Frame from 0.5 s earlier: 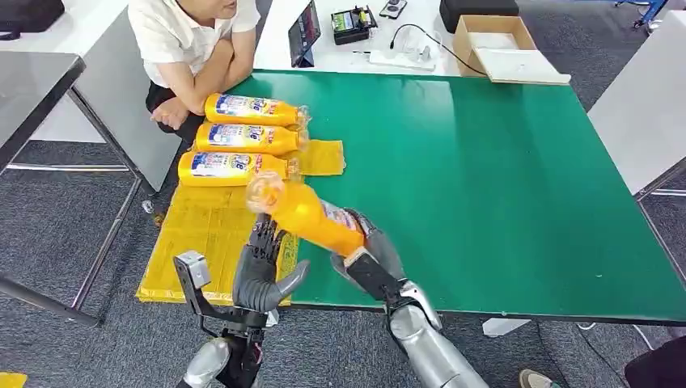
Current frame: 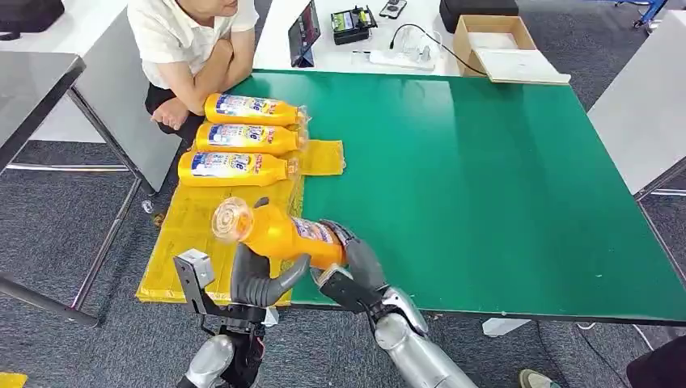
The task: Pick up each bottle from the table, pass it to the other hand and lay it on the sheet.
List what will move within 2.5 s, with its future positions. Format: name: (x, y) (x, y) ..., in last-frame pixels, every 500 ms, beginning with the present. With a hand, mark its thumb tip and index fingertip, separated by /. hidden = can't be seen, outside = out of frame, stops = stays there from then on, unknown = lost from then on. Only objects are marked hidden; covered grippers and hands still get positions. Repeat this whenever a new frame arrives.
orange juice bottle: (283, 236) (276, 236) (268, 236) (217, 221) (186, 206) (195, 200)
left robot hand: (307, 257)/(264, 200) (296, 250)/(267, 204) (285, 244)/(269, 207) (238, 237)/(218, 196) (203, 227)/(190, 183) (199, 219)/(207, 177)
right robot hand: (315, 271)/(323, 222) (307, 280)/(320, 222) (299, 289)/(317, 223) (345, 303)/(355, 235) (381, 311)/(384, 243) (382, 311)/(382, 241)

